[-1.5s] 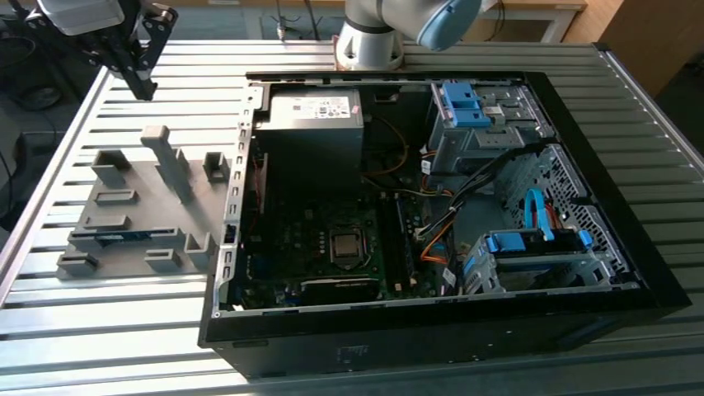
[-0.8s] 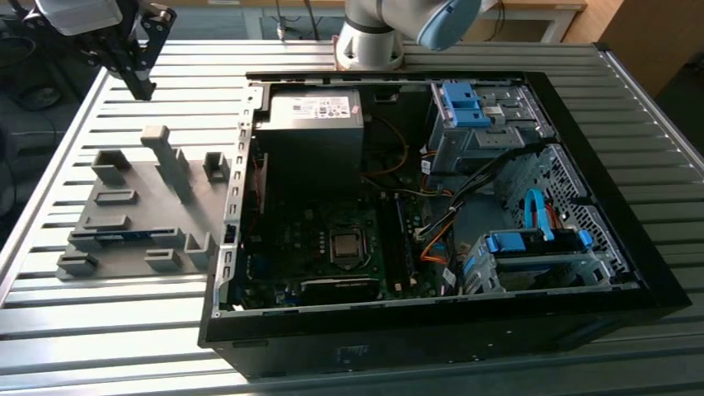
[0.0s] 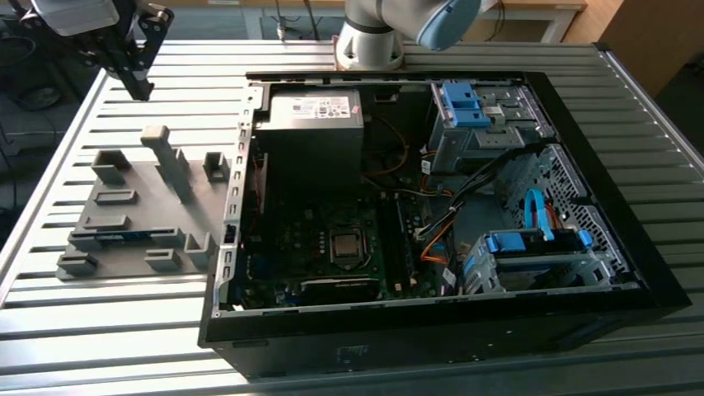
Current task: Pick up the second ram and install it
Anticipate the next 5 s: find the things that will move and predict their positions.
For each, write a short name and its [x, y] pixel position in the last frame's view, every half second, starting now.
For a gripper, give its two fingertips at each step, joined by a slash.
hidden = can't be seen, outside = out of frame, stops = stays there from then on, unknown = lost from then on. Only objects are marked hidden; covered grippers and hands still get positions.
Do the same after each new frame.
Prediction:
gripper: [146, 96]/[145, 96] [145, 96]/[144, 96] [143, 96]/[143, 96] [142, 96]/[141, 96] [140, 96]/[140, 96] [139, 97]/[138, 97] [137, 97]/[137, 97] [135, 97]/[135, 97] stops

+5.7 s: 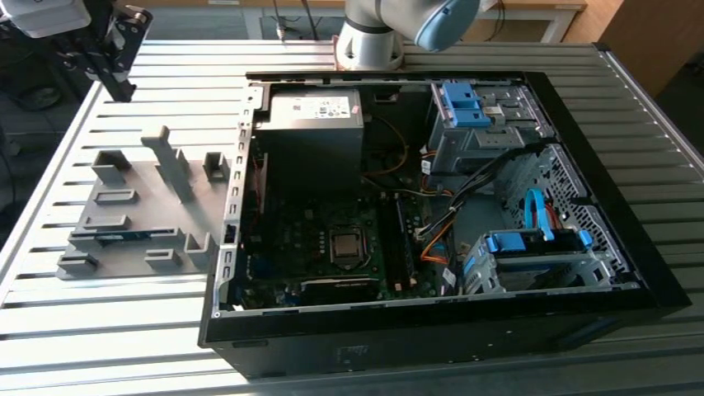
gripper: [128, 97]/[128, 97] [126, 97]/[126, 97] [121, 98]/[121, 98] [117, 101]/[116, 101] [108, 104]/[107, 104] [107, 104]/[107, 104] [107, 104]/[107, 104] [107, 105]/[106, 105] [106, 105]/[106, 105] [104, 106]/[103, 106] [102, 109]/[101, 109]

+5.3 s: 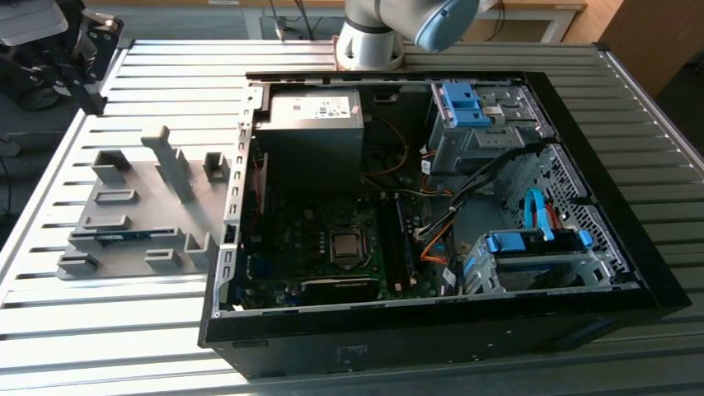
gripper: [100, 111]/[99, 111] [96, 113]/[95, 113] [90, 120]/[90, 120] [87, 122]/[86, 122] [85, 123]/[85, 123] [81, 124]/[80, 124] [79, 124]/[78, 124] [77, 125]/[77, 125] [75, 125]/[75, 125] stops

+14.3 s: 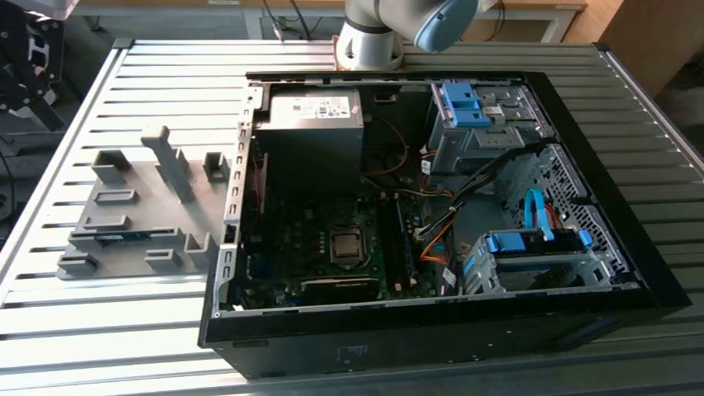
gripper: [55, 127]/[55, 127] [54, 128]/[54, 129] [55, 130]/[55, 131] [57, 133]/[57, 133] [58, 135]/[57, 135] [58, 135]/[57, 135] [58, 135]/[58, 136] [59, 137]/[58, 137] [60, 138]/[60, 139] [61, 142]/[61, 143] [64, 145]/[62, 147]

